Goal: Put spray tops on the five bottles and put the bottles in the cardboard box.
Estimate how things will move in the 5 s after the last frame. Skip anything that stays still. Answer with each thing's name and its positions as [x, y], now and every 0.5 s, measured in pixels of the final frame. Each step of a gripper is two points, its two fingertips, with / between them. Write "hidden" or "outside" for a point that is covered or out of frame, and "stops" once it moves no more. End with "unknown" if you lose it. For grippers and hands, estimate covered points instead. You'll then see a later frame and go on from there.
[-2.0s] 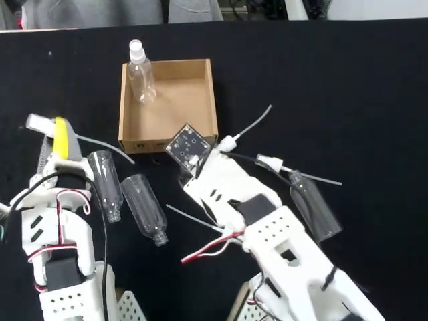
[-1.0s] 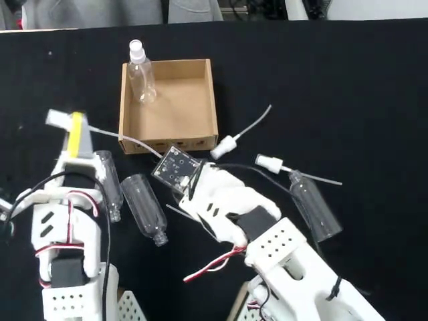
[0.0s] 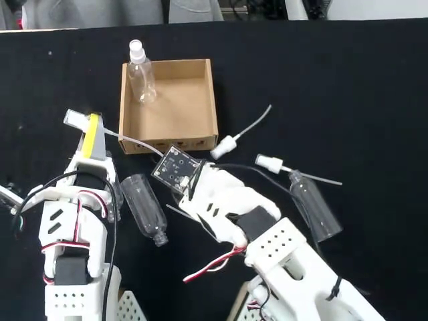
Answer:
white spray top with tube: [105, 131] [115, 136] [108, 134] [100, 130] [97, 127] [100, 128] [103, 129] [109, 131] [121, 135] [132, 140] [141, 144]
left gripper: [90, 117]/[96, 113] [100, 121]/[107, 118] [92, 120]/[98, 117] [85, 116]/[91, 112] [81, 114]/[88, 110] [85, 115]/[91, 111] [88, 115]/[94, 111] [95, 118]/[102, 114] [110, 123]/[117, 118] [123, 127]/[131, 123] [133, 130]/[142, 126]

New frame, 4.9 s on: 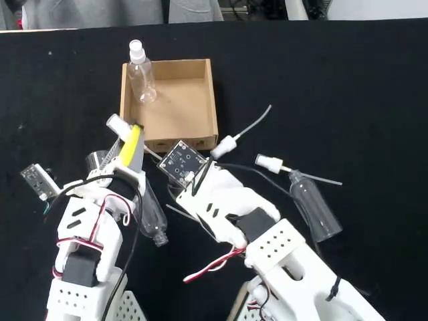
white spray top with tube: [138, 142] [150, 149] [155, 150] [162, 155] [172, 163] [174, 165] [175, 165] [175, 164] [179, 162] stops
clear plastic bottle: [182, 187] [181, 185] [183, 180] [185, 179] stops
left gripper: [130, 128]/[139, 124] [144, 136]/[155, 132] [147, 137]/[160, 134] [153, 143]/[169, 143] [160, 153]/[180, 158] [148, 152]/[174, 150] [131, 144]/[157, 133] [124, 143]/[149, 131] [132, 148]/[160, 138] [133, 150]/[163, 141] [120, 148]/[150, 138]
right gripper: [169, 187]/[190, 174] [167, 185]/[189, 171] [170, 181]/[192, 167] [172, 179]/[193, 166] [172, 180]/[194, 166] [173, 180]/[194, 167] [172, 179]/[194, 166] [171, 177]/[193, 165] stops

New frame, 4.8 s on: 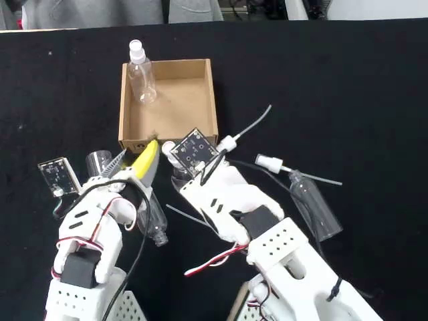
white spray top with tube: [177, 162] [181, 158] [184, 155] [195, 140] [207, 128] [203, 108] [196, 86] [167, 88] [154, 82] [148, 81] [142, 75]
clear plastic bottle: [185, 178] [187, 174] [189, 171] [198, 156] [209, 143] [205, 124] [198, 104] [173, 104] [160, 98] [153, 95] [148, 89]
left gripper: [126, 148]/[156, 138] [112, 147]/[141, 137] [97, 145]/[126, 135] [86, 153]/[114, 140] [80, 155]/[108, 141] stops
right gripper: [171, 177]/[193, 165] [173, 174]/[196, 161] [175, 171]/[199, 158] [183, 158]/[208, 146] [193, 144]/[219, 133] [187, 124]/[216, 111] [177, 102]/[210, 87] [153, 107]/[182, 92] [141, 97]/[168, 83] [135, 93]/[160, 80] [130, 85]/[155, 75]

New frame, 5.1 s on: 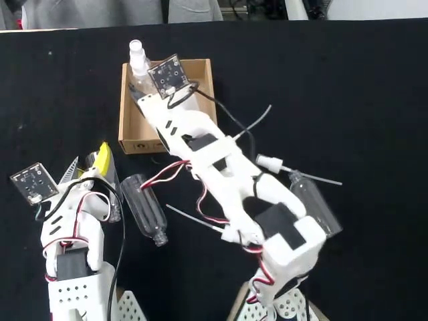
left gripper: [78, 156]/[105, 142] [78, 156]/[105, 142] [78, 156]/[105, 142] [78, 156]/[105, 142] [78, 156]/[105, 142] [78, 156]/[105, 142] [78, 156]/[105, 142] [78, 156]/[105, 142] [78, 156]/[105, 142] [70, 158]/[96, 142] [46, 162]/[73, 145]
right gripper: [129, 84]/[154, 74] [128, 90]/[152, 80] [127, 88]/[152, 78] [125, 87]/[152, 77] [122, 88]/[153, 78] [123, 88]/[153, 78] [124, 88]/[154, 78] [129, 92]/[157, 82] [132, 97]/[160, 86] [138, 100]/[167, 89] [141, 117]/[169, 103]

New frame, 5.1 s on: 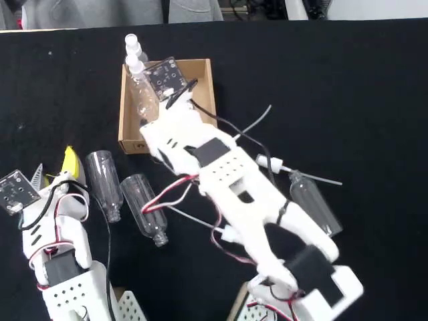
clear plastic bottle: [144, 208] [144, 208] [144, 208] [146, 209] [146, 209] [146, 211] [145, 225] [144, 266] [155, 261] stops
left gripper: [41, 163]/[69, 146] [36, 165]/[63, 147] [36, 165]/[63, 147] [36, 165]/[63, 147] [36, 165]/[63, 147] [36, 165]/[63, 147] [36, 165]/[63, 147] [36, 165]/[63, 147] [36, 165]/[62, 147] [33, 166]/[60, 148] [32, 167]/[58, 148]
right gripper: [142, 120]/[170, 106] [118, 167]/[141, 150] [116, 170]/[138, 152] [116, 186]/[137, 169] [117, 196]/[136, 179] [118, 199]/[136, 183] [119, 201]/[136, 185] [117, 199]/[134, 183] [110, 192]/[128, 177] [109, 189]/[128, 175] [114, 184]/[134, 169]

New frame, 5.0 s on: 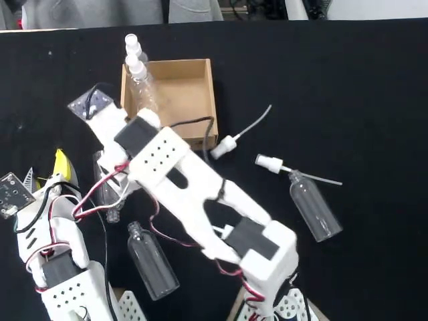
clear plastic bottle: [314, 207] [314, 207] hidden hidden hidden [314, 208] [312, 211] [309, 214] [308, 215] [303, 221] [297, 222]
right gripper: [114, 184]/[134, 169] [171, 165]/[194, 150] [235, 171]/[262, 159] [260, 185]/[287, 174] [284, 199]/[312, 189] [299, 210]/[326, 200] [300, 215]/[326, 204] [299, 219]/[324, 207] [299, 222]/[321, 210] [293, 224]/[316, 213] [286, 224]/[309, 212]

